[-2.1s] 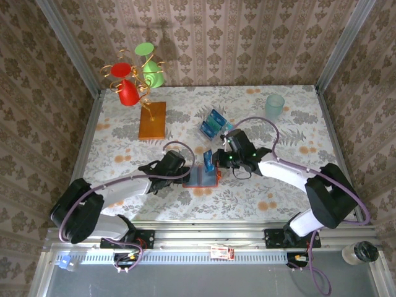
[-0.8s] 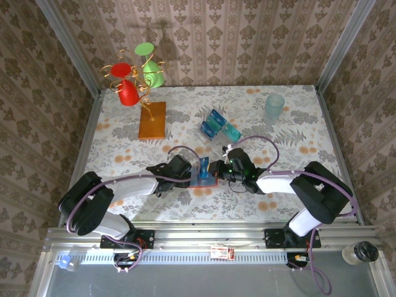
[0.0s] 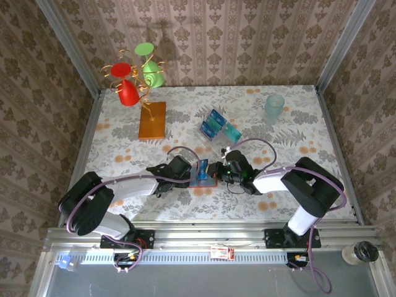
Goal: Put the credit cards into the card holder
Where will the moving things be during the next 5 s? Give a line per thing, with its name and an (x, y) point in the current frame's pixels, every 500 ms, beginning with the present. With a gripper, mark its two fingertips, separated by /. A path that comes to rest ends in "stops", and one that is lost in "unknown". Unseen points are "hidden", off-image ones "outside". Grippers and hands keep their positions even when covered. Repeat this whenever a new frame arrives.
blue credit card: (202, 170) (200, 171) (200, 175) (201, 176) (200, 177) (194, 176) (194, 176) (193, 176) stops
robot's right gripper: (207, 169)/(207, 169) (206, 171)/(206, 171) (206, 176)/(206, 176) (208, 178)/(208, 178) (206, 178)/(206, 178) (198, 177)/(199, 177) (201, 175)/(202, 175) (199, 175)/(199, 175) (198, 176)/(198, 176) (194, 176)/(194, 176) (196, 172)/(196, 172)

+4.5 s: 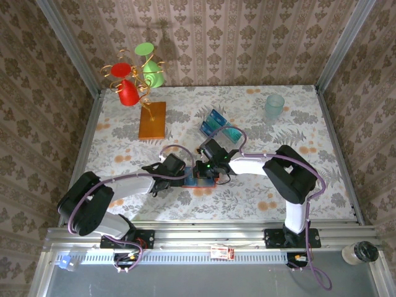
robot's left gripper: (161, 175)/(179, 176) (160, 174)/(178, 174) (158, 175)/(176, 176) (160, 174)/(178, 175) (160, 173)/(178, 175) (159, 169)/(178, 169) (158, 164)/(180, 163) (164, 164)/(185, 163) (171, 165)/(191, 165) (178, 165)/(197, 164) (182, 169)/(201, 167)
robot's right gripper: (194, 176)/(194, 176) (196, 172)/(196, 172) (198, 177)/(198, 177) (197, 177)/(197, 177) (196, 177)/(196, 177) (195, 168)/(200, 167) (210, 171)/(221, 169) (212, 174)/(222, 173) (218, 178)/(225, 176) stops

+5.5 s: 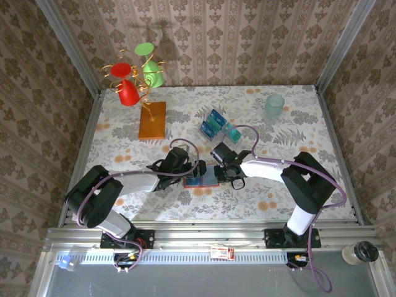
red card holder: (202, 176) (205, 175) (208, 175) (210, 175) stops
robot's left gripper: (184, 167)/(203, 166) (193, 161)/(210, 159) (203, 164)/(219, 162) (209, 165)/(224, 164) (211, 172)/(228, 171) (208, 171)/(226, 170) (189, 151)/(206, 147) (171, 160)/(191, 158) (182, 163)/(202, 165) (188, 168)/(208, 173) (187, 171)/(206, 177)
robot's right gripper: (221, 177)/(223, 177) (220, 177)/(222, 177) (219, 176)/(225, 175) (230, 168)/(238, 169) (239, 167)/(247, 169) (234, 169)/(238, 170) (211, 167)/(214, 168) (207, 174)/(209, 174) (214, 182)/(215, 182) (214, 182)/(216, 182) (221, 172)/(222, 172)

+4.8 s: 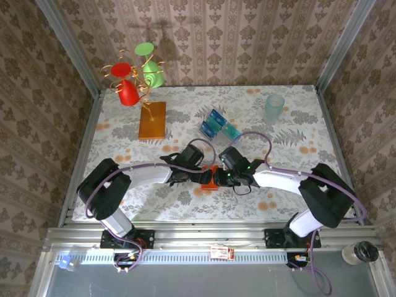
robot's right gripper: (215, 180)/(217, 180) (226, 174)/(231, 174) (218, 175)/(226, 175) (218, 176)/(225, 176) (219, 177)/(223, 177) (220, 176)/(222, 176) (220, 175)/(222, 175) (221, 175)/(222, 175) (221, 174)/(222, 174) (218, 174)/(218, 174) (217, 175)/(217, 175)

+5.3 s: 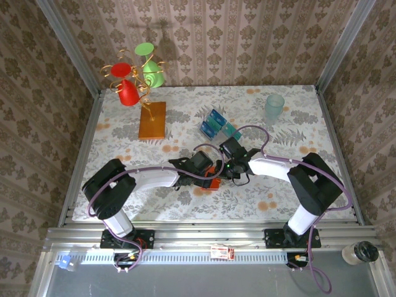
robot's left gripper: (187, 170)/(207, 178) (186, 170)/(206, 177) (183, 172)/(203, 178) (184, 173)/(204, 179) (184, 173)/(204, 179) (184, 174)/(204, 179) (183, 174)/(203, 178) (164, 146)/(186, 144) (124, 138)/(148, 135) (107, 146)/(131, 141) (115, 147)/(138, 145)
robot's right gripper: (216, 176)/(216, 176) (216, 176)/(216, 176) (215, 176)/(215, 176) (215, 178)/(215, 178) (215, 178)/(215, 178) (214, 177)/(214, 177) (213, 178)/(219, 178) (222, 160)/(240, 162) (269, 145)/(293, 152) (282, 141)/(305, 149) (276, 140)/(298, 145)

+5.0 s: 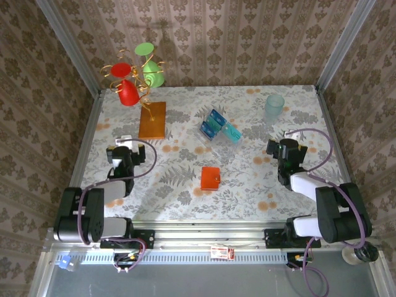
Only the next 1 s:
robot's left gripper: (115, 147)/(138, 145) (118, 140)/(140, 140) (120, 139)/(141, 140)
robot's right gripper: (276, 140)/(298, 145) (266, 134)/(287, 136) (265, 135)/(286, 135)

